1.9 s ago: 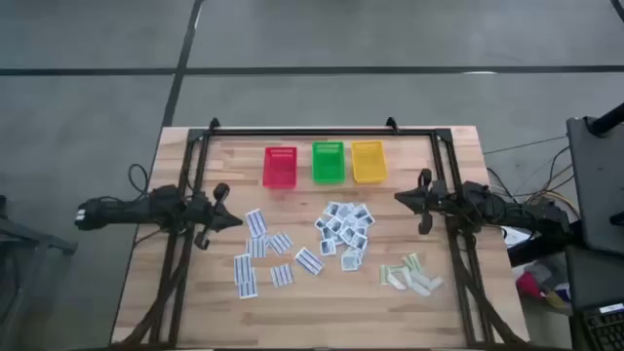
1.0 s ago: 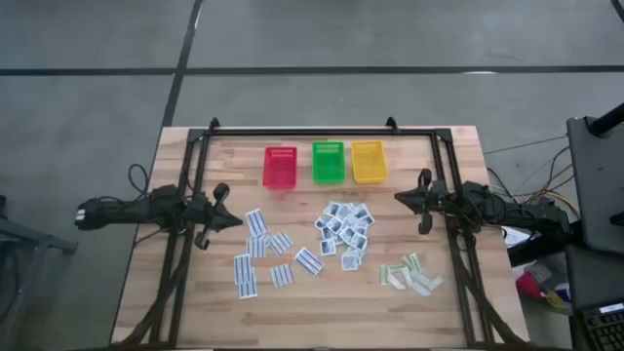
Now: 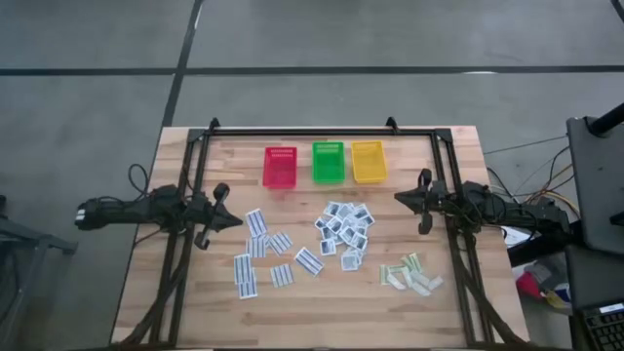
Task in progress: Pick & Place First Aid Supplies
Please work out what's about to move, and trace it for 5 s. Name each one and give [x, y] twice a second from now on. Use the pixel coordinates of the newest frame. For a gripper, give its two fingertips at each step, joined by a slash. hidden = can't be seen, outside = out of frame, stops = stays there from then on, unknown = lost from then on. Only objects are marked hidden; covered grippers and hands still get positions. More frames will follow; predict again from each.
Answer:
robot's left gripper: [244, 224]/[244, 224] [244, 224]/[244, 224] [244, 224]/[244, 224] [244, 223]/[244, 223] [244, 223]/[244, 223] [245, 218]/[245, 218] [240, 211]/[240, 211] stops
robot's right gripper: [394, 197]/[394, 196] [394, 197]/[394, 196] [394, 197]/[394, 196] [397, 193]/[397, 192] [398, 196]/[398, 195] [370, 194]/[370, 193] [332, 214]/[332, 213] [310, 236]/[310, 235] [311, 258]/[307, 251] [311, 266]/[306, 256] [302, 256]/[300, 246]

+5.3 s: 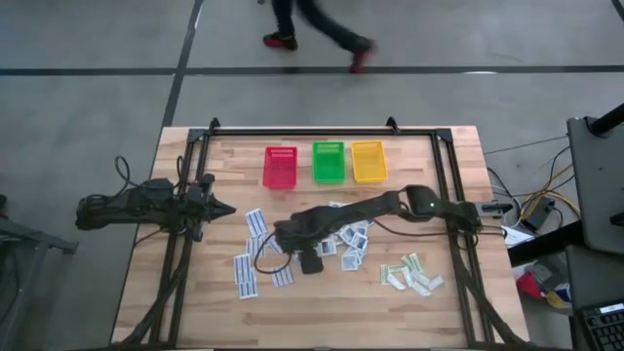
blue striped bandage pack: [309, 261] [309, 261] [309, 261] [309, 260] [308, 259] [307, 257] [306, 253] [304, 249] [300, 236] [291, 205] [281, 175]
robot's right gripper: [302, 255]/[300, 245] [296, 254]/[294, 244] [304, 254]/[301, 244] [309, 256]/[306, 246] [308, 255]/[306, 247] [307, 253]/[306, 248] [306, 249]/[306, 249] [307, 246]/[307, 246] [300, 229]/[300, 229] [287, 225]/[287, 225] [282, 173]/[282, 173]

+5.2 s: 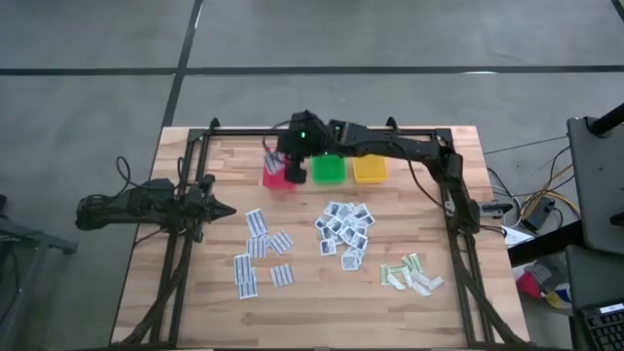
robot's right gripper: [279, 150]/[279, 150] [282, 153]/[282, 153] [284, 161]/[284, 161] [283, 160]/[283, 160] [279, 158]/[280, 153] [289, 202]/[287, 195] [321, 225]/[319, 220] [289, 234]/[287, 231] [282, 234]/[280, 229] [288, 239]/[285, 230] [290, 231]/[287, 222]

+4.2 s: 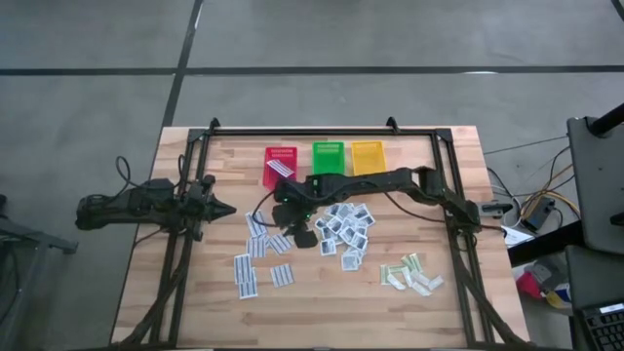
robot's left gripper: [238, 212]/[238, 212] [238, 211]/[238, 211] [247, 223]/[247, 223] [241, 227]/[241, 227] [245, 221]/[245, 221] [248, 221]/[248, 221] [251, 217]/[251, 217] [250, 215]/[250, 215] [250, 215]/[250, 216] [250, 209]/[251, 214] [250, 207]/[252, 214]
robot's right gripper: [284, 236]/[282, 230] [288, 238]/[285, 229] [293, 225]/[291, 217] [298, 223]/[295, 216] [304, 221]/[302, 214] [306, 220]/[304, 213] [321, 201]/[319, 194] [348, 195]/[346, 188] stops

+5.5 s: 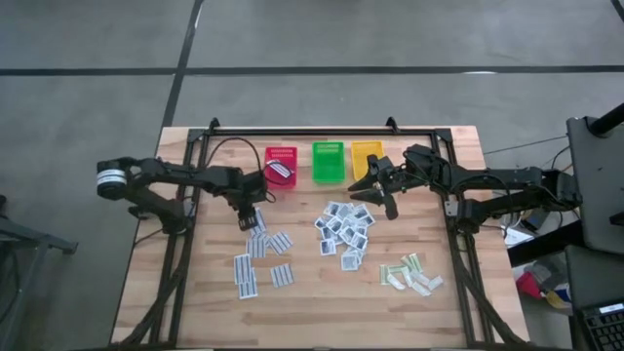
blue striped bandage pack: [255, 221] [253, 213] [252, 209] [251, 210] [257, 208] [271, 189] [281, 167] stops
robot's left gripper: [250, 210]/[252, 216] [248, 216]/[248, 217] [249, 204]/[249, 204] [268, 209]/[268, 209] [265, 207]/[265, 207] [267, 189]/[267, 189] [277, 146]/[277, 146] [275, 157]/[275, 157] [276, 161]/[276, 161] [270, 149]/[272, 156] [248, 196]/[251, 202]

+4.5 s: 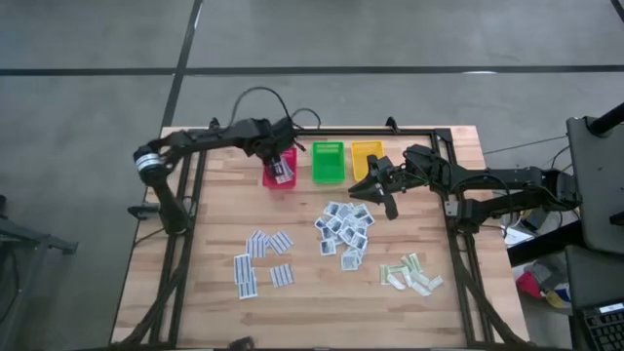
blue striped bandage pack: [243, 269] [243, 269] [243, 269] [243, 269] [243, 269] [243, 269] [242, 267] [240, 264] [237, 261] [223, 259] [204, 258]
robot's left gripper: [270, 149]/[272, 156] [248, 196]/[251, 202] [233, 242]/[234, 250] [241, 250]/[242, 258] [238, 250]/[239, 258] [240, 251]/[241, 259] [236, 250]/[237, 258] [234, 252]/[234, 252] [229, 253]/[229, 253] [248, 247]/[248, 247] [238, 231]/[238, 231]

